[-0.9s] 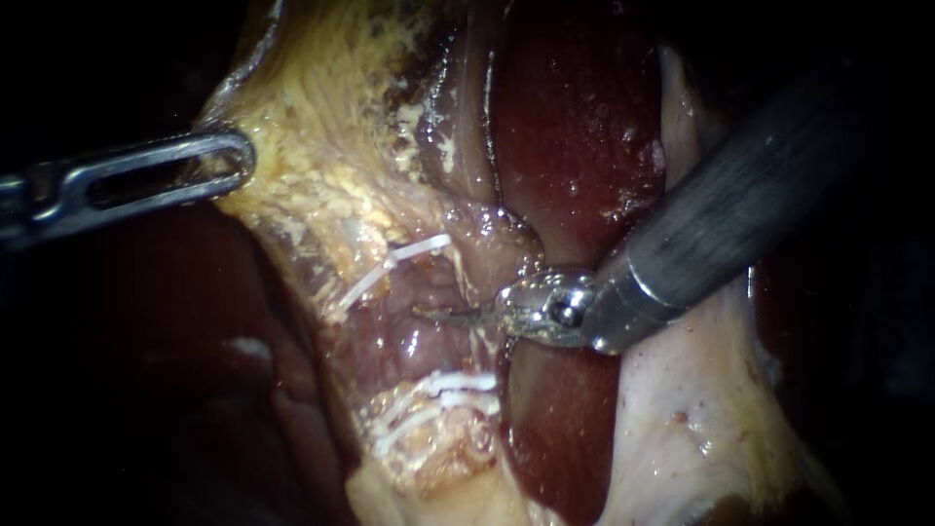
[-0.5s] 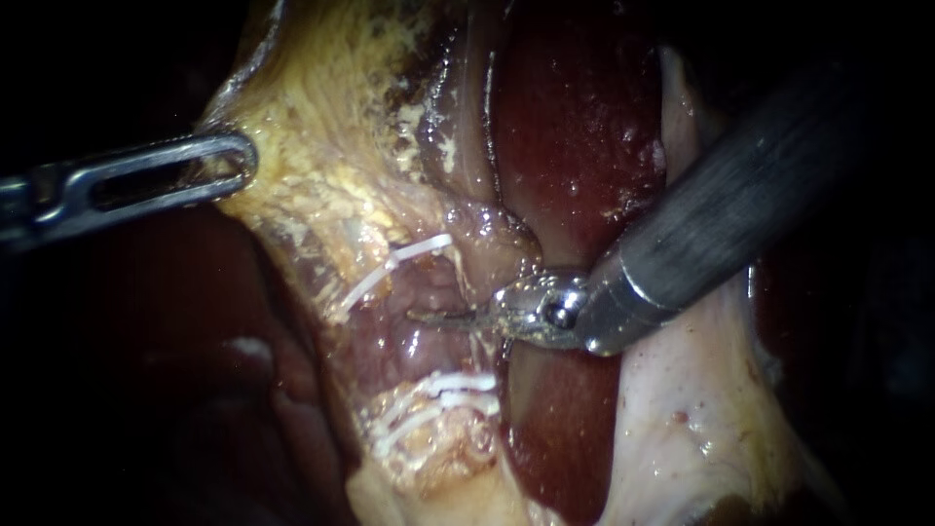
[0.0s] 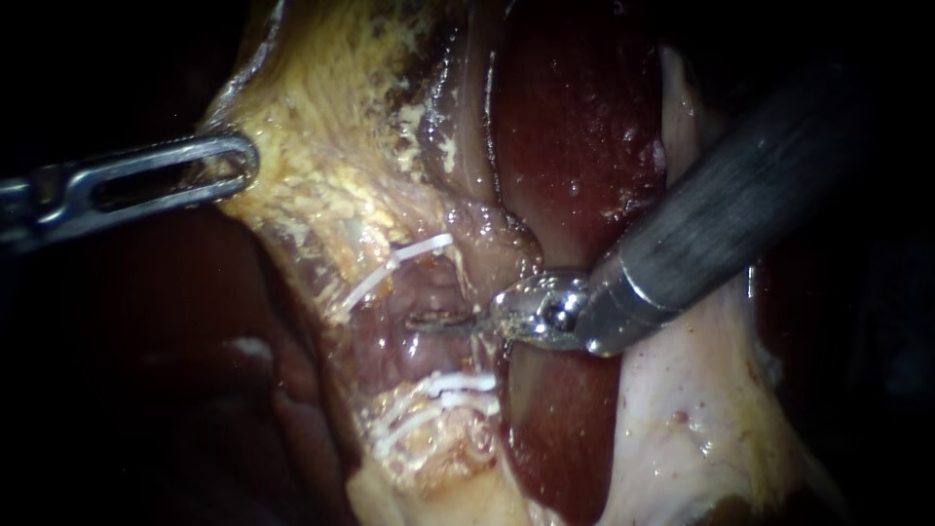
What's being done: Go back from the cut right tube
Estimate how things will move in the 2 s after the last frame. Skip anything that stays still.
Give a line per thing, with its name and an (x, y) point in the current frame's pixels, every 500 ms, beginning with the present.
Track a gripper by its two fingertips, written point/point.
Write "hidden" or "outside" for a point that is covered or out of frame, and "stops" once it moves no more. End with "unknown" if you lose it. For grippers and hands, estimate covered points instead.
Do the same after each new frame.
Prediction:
yellowish gallbladder tissue: (352, 145) (353, 145) (359, 145) (387, 147) (414, 148)
left gripper: (259, 158)/(250, 167) (259, 158)/(251, 167) (270, 159)/(262, 168) (323, 165)/(315, 177) (375, 171)/(369, 185)
right gripper: (406, 320)/(416, 329) (435, 313)/(430, 350) (464, 303)/(450, 364) (500, 281)/(496, 350) (535, 260)/(541, 336)

